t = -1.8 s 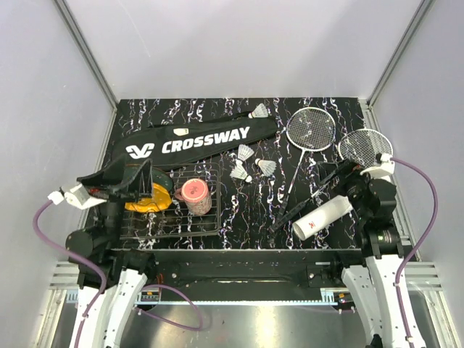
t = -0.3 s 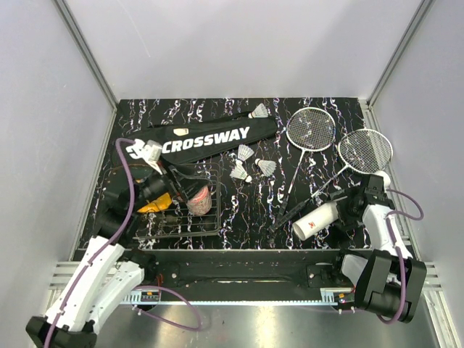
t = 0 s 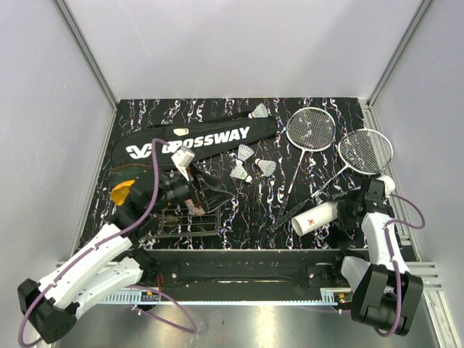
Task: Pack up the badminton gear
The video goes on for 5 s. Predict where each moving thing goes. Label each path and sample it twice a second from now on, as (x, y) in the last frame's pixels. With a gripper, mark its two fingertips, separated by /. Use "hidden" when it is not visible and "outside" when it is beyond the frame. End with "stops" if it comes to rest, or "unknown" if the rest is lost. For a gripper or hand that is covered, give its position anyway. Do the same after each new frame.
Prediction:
white shuttlecock tube: (344, 205) (334, 187) (331, 183) (333, 182) (335, 184) (329, 180) (322, 177) (319, 178) stops
clear round tube lid: (297, 227) (309, 211) (310, 209) (310, 208) (299, 196) (285, 180) (275, 170) (273, 170) (274, 170) (275, 167) (276, 165)
robot's left gripper: (223, 181)/(234, 193) (261, 195)/(271, 205) (291, 192)/(299, 204) (300, 197)/(306, 206) (296, 196)/(296, 196) (277, 166)/(277, 166) (270, 169)/(270, 169) (270, 169)/(270, 169) (271, 168)/(271, 168) (270, 168)/(270, 168) (253, 147)/(259, 153)
robot's right gripper: (329, 202)/(333, 219) (331, 182)/(333, 199) (329, 177)/(329, 194) (329, 177)/(329, 194) (324, 175)/(332, 195) (303, 172)/(322, 181) (307, 179)/(327, 161) (297, 183)/(310, 161) (292, 186)/(304, 164) (295, 183)/(304, 168) (296, 184)/(306, 168)

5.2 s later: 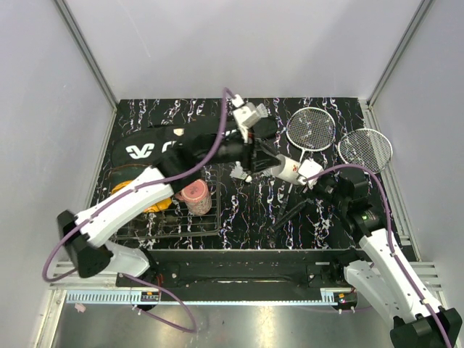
white shuttlecock tube: (317, 182) (318, 182) (320, 181) (318, 182) (324, 179) (332, 177) (339, 175) (343, 174) (343, 174) (333, 178) (324, 184)
clear round tube lid: (276, 165) (278, 164) (283, 160) (276, 163) (261, 160) (257, 190) (255, 206) stops
white shuttlecock: (265, 166) hidden hidden (265, 166) (265, 166) (265, 166) hidden hidden (267, 165) (268, 156) (272, 162)
robot's left gripper: (276, 153)/(280, 159) (282, 160)/(286, 163) (290, 162)/(290, 162) (281, 168)/(281, 168) (266, 164)/(266, 164) (263, 200)/(264, 201) (250, 192)/(269, 201) (257, 161)/(271, 168) (262, 164)/(262, 164) (247, 127)/(247, 127) (271, 161)/(271, 161)
robot's right gripper: (296, 183)/(306, 168) (296, 182)/(307, 167) (299, 180)/(311, 165) (296, 181)/(308, 166) (304, 176)/(318, 163) (316, 167)/(335, 157) (318, 167)/(337, 158) (328, 164)/(348, 159) (328, 164)/(348, 159) (318, 170)/(336, 161) (299, 181)/(312, 167)

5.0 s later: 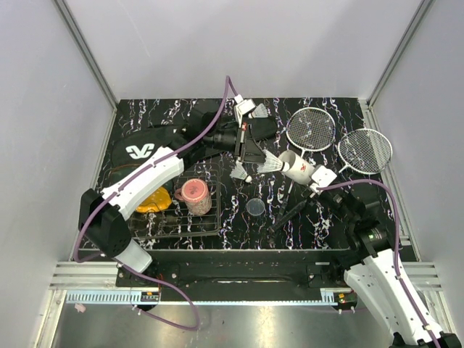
white shuttlecock: (273, 164) (278, 167) (283, 169) hidden hidden hidden hidden hidden hidden hidden hidden
white shuttlecock: (240, 174) (240, 174) (240, 174) (240, 174) (240, 174) (240, 174) (239, 173) (238, 172) (240, 170) (261, 159) (282, 155)
robot's left gripper: (271, 161)/(271, 161) (274, 168)/(274, 168) (279, 164)/(287, 169) (267, 158)/(281, 169) (282, 168)/(292, 175) (241, 149)/(255, 156) (233, 163)/(250, 166) (234, 165)/(244, 166) (243, 161)/(243, 161) (257, 127)/(257, 127) (287, 155)/(287, 155)

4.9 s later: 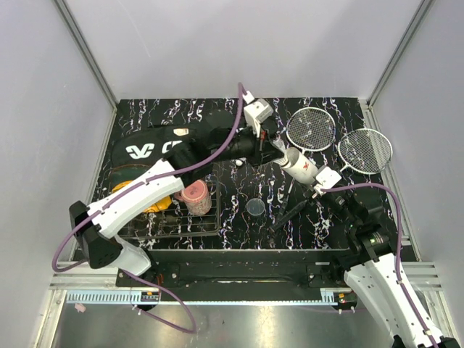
white shuttlecock: (281, 154) (291, 157) hidden hidden hidden hidden hidden hidden hidden hidden hidden
robot's left gripper: (284, 153)/(284, 153) (292, 157)/(302, 169) (297, 164)/(307, 174) (242, 115)/(258, 122) (234, 137)/(251, 140) (235, 148)/(252, 155) (237, 154)/(250, 160) (239, 147)/(255, 154) (233, 135)/(249, 135) (235, 141)/(247, 141) (240, 144)/(248, 144)

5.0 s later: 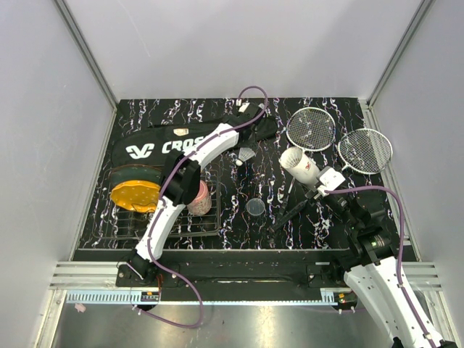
white shuttlecock tube: (323, 185) (323, 185) (323, 186) (322, 187) (321, 188) (320, 189) (319, 189) (317, 188) (315, 187) (312, 163) (293, 153)
white shuttlecock: (244, 155) (242, 162) (257, 152) (272, 142) (282, 140) (292, 155) (294, 159) (294, 158) (294, 158) hidden hidden
robot's left gripper: (240, 145)/(248, 145) (242, 151)/(242, 151) (248, 115)/(248, 115) (272, 122)/(272, 122) (281, 123)/(281, 123) (289, 137)/(289, 137) (288, 143)/(292, 148) (278, 142)/(293, 153) (287, 153)/(303, 163) (233, 142)/(249, 157) (269, 157)/(282, 173)
robot's right gripper: (299, 180)/(314, 166) (300, 180)/(314, 166) (299, 180)/(314, 166) (297, 182)/(311, 168) (296, 182)/(311, 168) (297, 180)/(311, 166) (297, 181)/(312, 166) (298, 180)/(313, 166) (296, 184)/(311, 169) (300, 161)/(317, 149) (291, 124)/(301, 122)

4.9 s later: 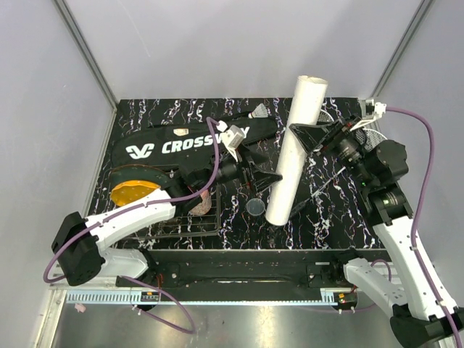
white shuttlecock tube: (296, 151) (280, 160) (242, 142) (203, 132) (195, 143) (197, 153) (203, 156) (203, 172) (204, 183) stops
white shuttlecock: (259, 112) (259, 112) (259, 112) (259, 112) (259, 112) (260, 113) (264, 113) (282, 132) (284, 142) (277, 151) (276, 145)
robot's left gripper: (268, 157)/(281, 174) (280, 148)/(291, 164) (245, 135)/(258, 142) (199, 119)/(216, 125) (190, 137)/(206, 147) (193, 144)/(209, 154) (200, 145)/(216, 158) (203, 160)/(214, 180) (208, 173)/(216, 193) stops
robot's right gripper: (292, 125)/(303, 122) (283, 129)/(289, 130) (282, 113)/(293, 117) (280, 83)/(294, 91) (262, 101)/(270, 105) (250, 107)/(254, 108) (262, 108)/(262, 108) (288, 124)/(288, 124) (289, 134)/(289, 134) (272, 143)/(272, 143) (282, 136)/(282, 136)

